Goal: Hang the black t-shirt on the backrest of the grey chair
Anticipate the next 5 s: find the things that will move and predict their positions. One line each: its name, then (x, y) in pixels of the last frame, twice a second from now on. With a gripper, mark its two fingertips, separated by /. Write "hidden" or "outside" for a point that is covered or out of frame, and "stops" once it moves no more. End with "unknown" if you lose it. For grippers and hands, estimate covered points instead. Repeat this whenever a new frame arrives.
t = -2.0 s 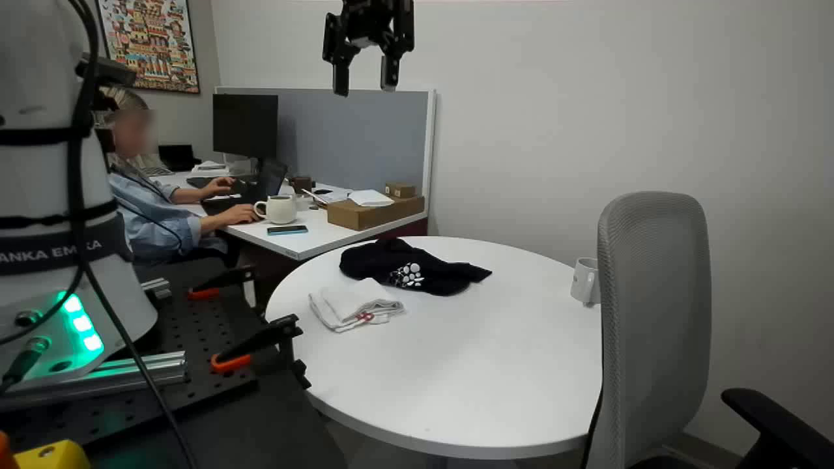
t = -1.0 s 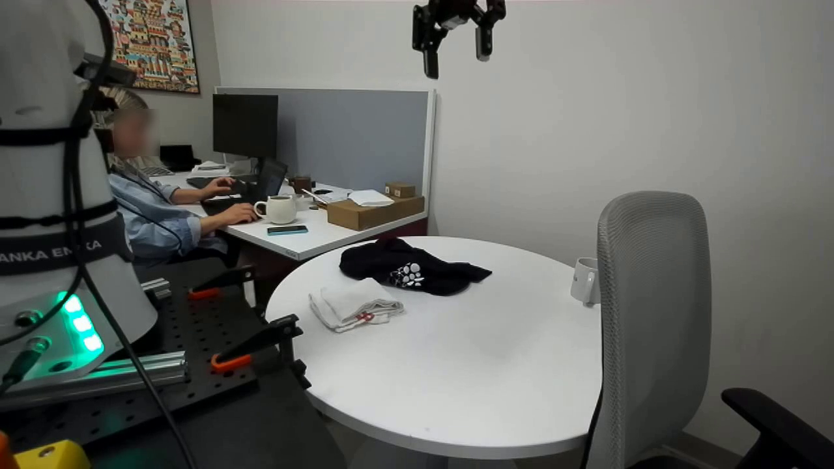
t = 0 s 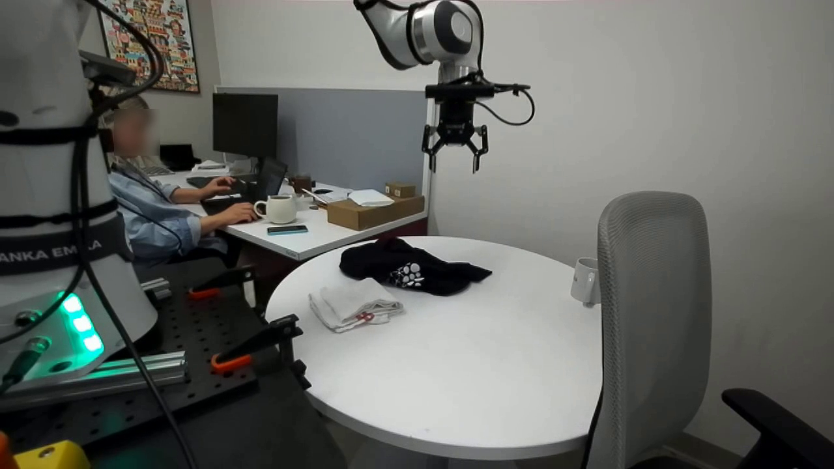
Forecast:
black t-shirt: (409, 267) (409, 267) (409, 267) (409, 267) (409, 267) (409, 267) (409, 267) (421, 265) (464, 242) (521, 209) (577, 176)
gripper: (474, 172)/(437, 172) (496, 207)/(461, 208) (499, 241)/(468, 233) (480, 248)/(456, 232) (459, 270)/(439, 250) (445, 276)/(430, 258) (437, 272)/(432, 266) (450, 265)/(450, 264) (502, 213)/(501, 212) (544, 142)/(543, 142) (598, 46)/(597, 46)

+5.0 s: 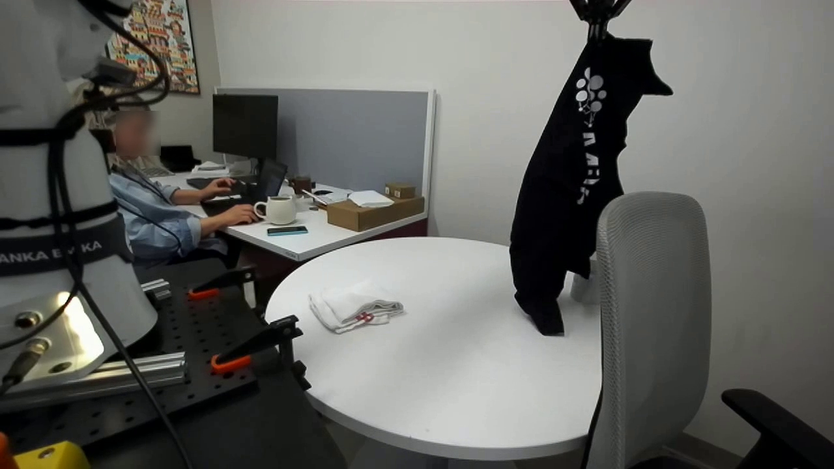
black t-shirt: (577, 176) (610, 132) (641, 139) (680, 147) (678, 154) (679, 163) (678, 199) (627, 279) (618, 300) stops
gripper: (598, 46)/(597, 46) outside outside outside outside outside outside outside (760, 17)/(681, 43) (603, 82)/(560, 85) (505, 148)/(474, 142)

